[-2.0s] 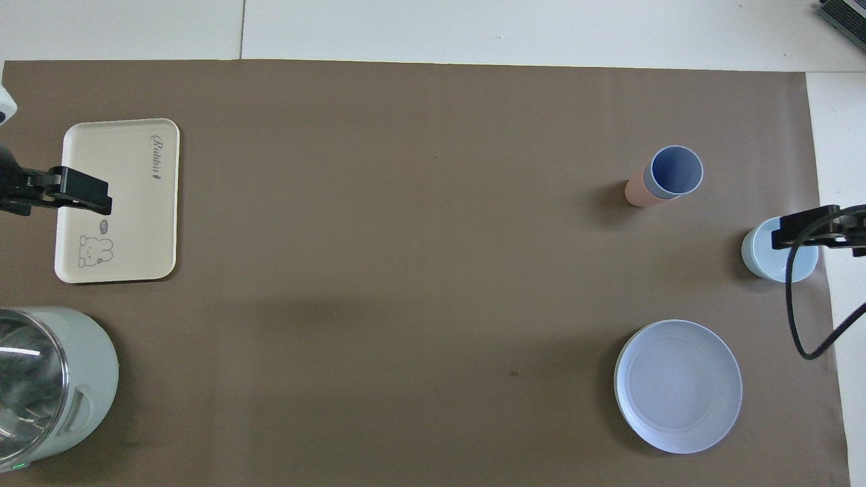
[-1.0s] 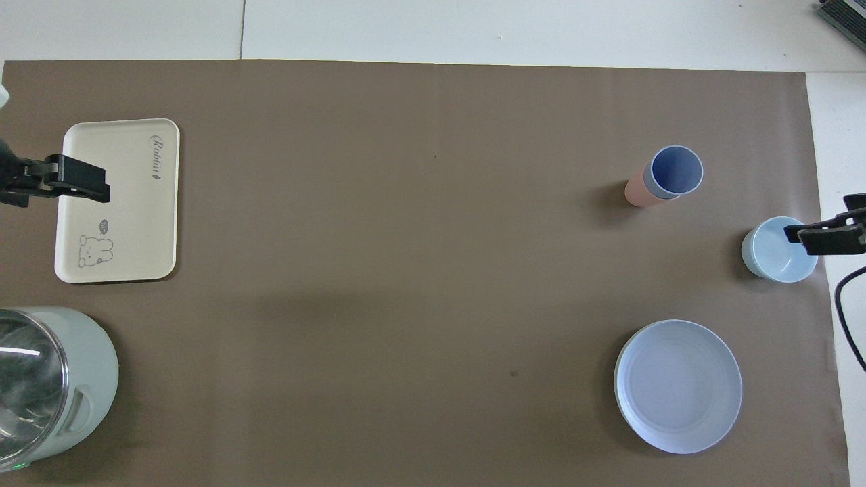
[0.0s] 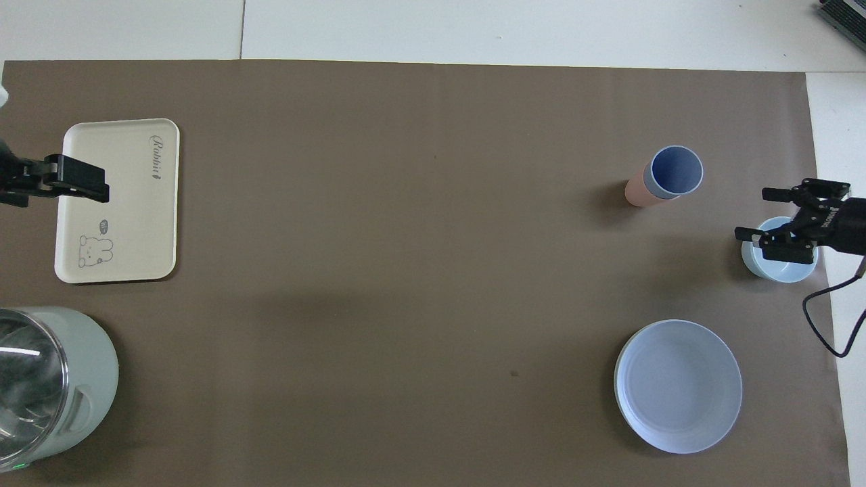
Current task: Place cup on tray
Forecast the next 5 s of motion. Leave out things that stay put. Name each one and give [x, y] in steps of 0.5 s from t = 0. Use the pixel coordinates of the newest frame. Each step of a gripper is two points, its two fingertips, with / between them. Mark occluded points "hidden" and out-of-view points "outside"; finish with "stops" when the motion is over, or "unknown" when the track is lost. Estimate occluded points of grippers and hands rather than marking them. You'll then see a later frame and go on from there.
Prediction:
blue ribbed cup: [667, 176] [667, 176] [667, 176] [667, 176] [667, 176] [667, 176] [667, 174] [674, 152] [666, 135] [589, 155] [541, 175]
pink cup: [655, 183] [655, 183] [655, 183] [655, 183] [655, 183] [655, 183] [655, 180] [667, 165] [663, 156] [598, 179] [556, 200]
robot's left gripper: [100, 193]/[23, 198] [100, 193]/[23, 198] [101, 193]/[24, 198] [102, 193]/[25, 198] [101, 193]/[24, 198] [101, 193]/[24, 198] [104, 193]/[27, 198] [130, 194]/[57, 199] [231, 197]/[171, 211] [381, 160]/[335, 197] [462, 139]/[429, 180]
robot's right gripper: [761, 193]/[736, 230] [716, 183]/[694, 218] [693, 177]/[671, 212] [673, 166]/[650, 201] [669, 162]/[644, 196] [663, 161]/[638, 195] [659, 161]/[637, 190] [670, 140]/[645, 170] [680, 130]/[645, 158] [598, 150]/[556, 180] [570, 170]/[529, 206]

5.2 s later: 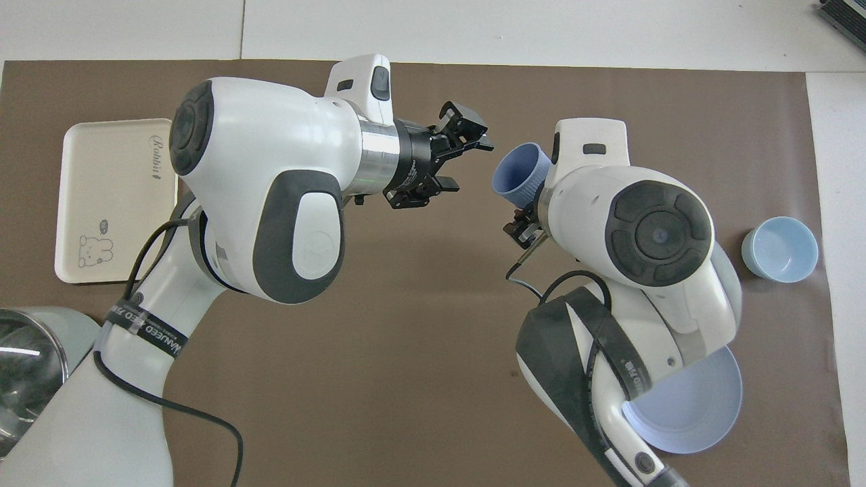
blue ribbed cup: [533, 181] [532, 179] [532, 178] [501, 148] [384, 92] [211, 97] [131, 134] [88, 172] stops
pink cup: [548, 206] [547, 202] [547, 202] [547, 199] [554, 186] [603, 147] [635, 138] [654, 141] [661, 154] [654, 164] [655, 167]
robot's left gripper: [486, 141]/[454, 181] [507, 173]/[477, 205] [509, 192]/[506, 196] [495, 171]/[492, 174] [357, 99]/[355, 102] [174, 96]/[170, 98] [76, 145]/[73, 146] [58, 174]/[54, 175] [61, 177]/[57, 178] [66, 158]/[29, 168] [53, 142]/[1, 150]
robot's right gripper: [563, 173]/[523, 210] [563, 172]/[523, 209] [561, 174]/[521, 212] [566, 169]/[526, 206] [569, 165]/[528, 202] [612, 125]/[570, 156] [669, 108]/[637, 135] [657, 121]/[629, 147] [662, 135]/[637, 165] [657, 144]/[632, 174] [661, 144]/[633, 178]

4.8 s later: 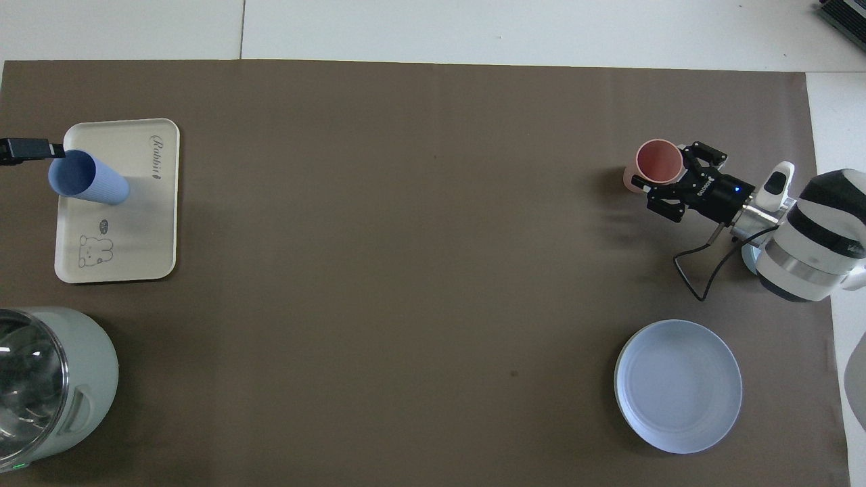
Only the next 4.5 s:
robot's left gripper: [56, 150]/[10, 157] [79, 145]/[22, 154] [94, 171]/[20, 174] [112, 234]/[31, 233] [113, 217]/[37, 219] [103, 223]/[26, 226] [103, 224]/[26, 227] [104, 212]/[27, 215] [98, 213]/[16, 213] [97, 214]/[13, 212]
robot's right gripper: [657, 146]/[632, 176] [663, 141]/[635, 175] [696, 127]/[664, 161] [735, 130]/[692, 160] [822, 194]/[759, 196] outside/[805, 227] outside/[798, 230] outside/[794, 235] [862, 237]/[784, 235] [865, 238]/[787, 235]

